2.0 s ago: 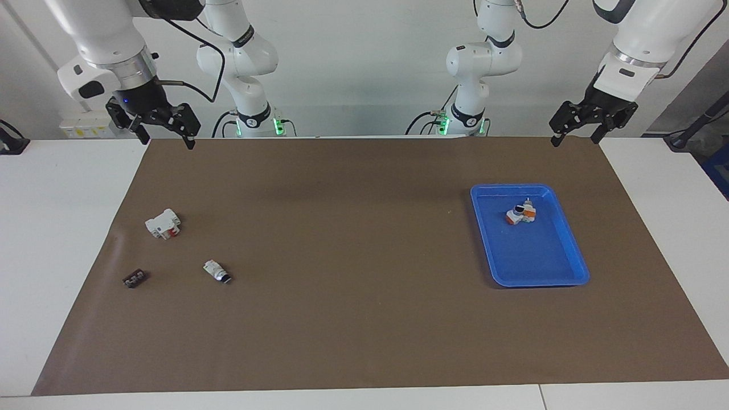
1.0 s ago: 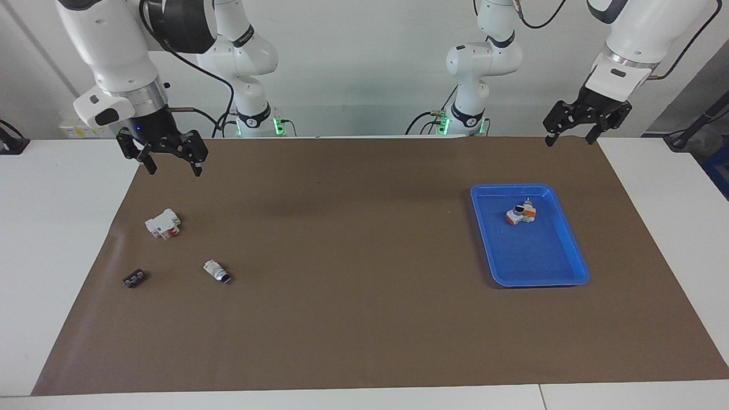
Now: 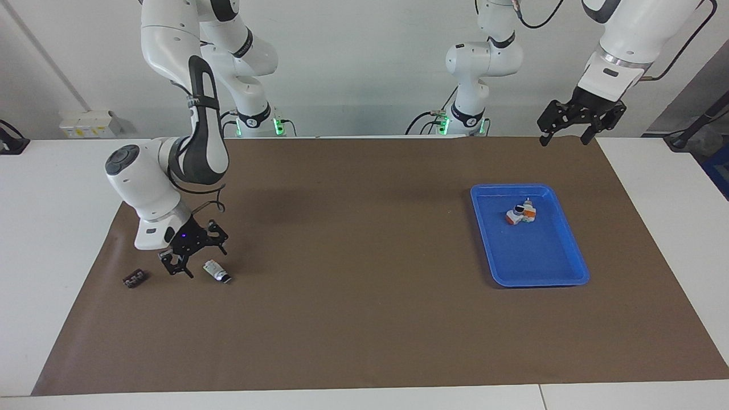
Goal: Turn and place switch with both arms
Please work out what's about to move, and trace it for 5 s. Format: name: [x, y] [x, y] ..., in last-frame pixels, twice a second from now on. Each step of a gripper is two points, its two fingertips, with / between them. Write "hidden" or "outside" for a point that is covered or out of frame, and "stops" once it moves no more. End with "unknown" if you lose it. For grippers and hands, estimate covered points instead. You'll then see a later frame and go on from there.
small white switch with black knob: [218, 271] [218, 271] [223, 269] [237, 263] [310, 226] [401, 175] [429, 154] [433, 152] [436, 149] stops
robot's left gripper: [545, 142]/[584, 141] [548, 142]/[585, 140] [547, 141]/[585, 139] [547, 141]/[585, 138] [546, 141]/[584, 139] [522, 139]/[549, 139] [499, 131]/[517, 135] [466, 134]/[486, 141] [469, 134]/[489, 146] [460, 143]/[480, 155] [484, 137]/[500, 151]
robot's right gripper: [193, 275]/[224, 255] [197, 277]/[223, 255] [203, 279]/[224, 261] [221, 275]/[229, 266] [304, 242]/[308, 231] [403, 184]/[405, 173] [425, 166]/[427, 156] [432, 163]/[435, 153] stops

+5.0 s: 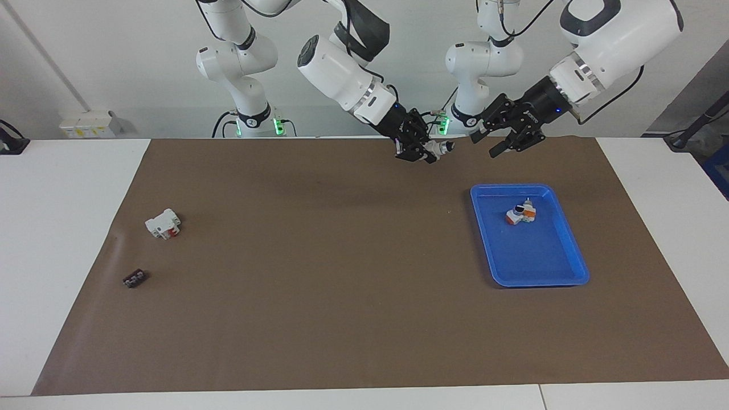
robot's left gripper: [482, 138]/[498, 152] [472, 133]/[485, 150] [464, 139]/[477, 158] [461, 139]/[474, 158] [459, 138]/[471, 155] [463, 137]/[473, 152] [459, 137]/[468, 151] [457, 138]/[462, 146] [457, 139]/[459, 143] [456, 141]/[458, 144] [455, 145]/[457, 146]

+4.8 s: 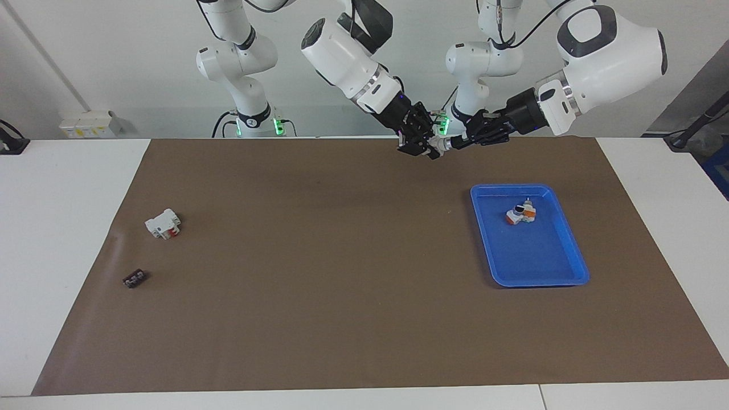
small white switch with black knob: [442, 143] [445, 144] [447, 145] [450, 146] [473, 162] [515, 189] [530, 206] [543, 232] [550, 241] stops
robot's left gripper: [455, 144]/[457, 145] [456, 147]/[458, 146] [460, 145]/[460, 143] [465, 145]/[465, 143] [487, 158]/[487, 156] [530, 184]/[531, 181] [545, 200]/[546, 198] [545, 202]/[552, 195] [553, 197]/[568, 183] [529, 166]/[556, 160] [549, 143]/[578, 140]
robot's right gripper: [437, 157]/[440, 147] [438, 158]/[440, 148] [440, 156]/[443, 146] [441, 155]/[445, 142] [427, 165]/[437, 137] [348, 216]/[372, 186] [265, 246]/[300, 221] [184, 241]/[226, 228] [140, 172]/[182, 170] [125, 146]/[167, 148] [126, 142]/[169, 143]

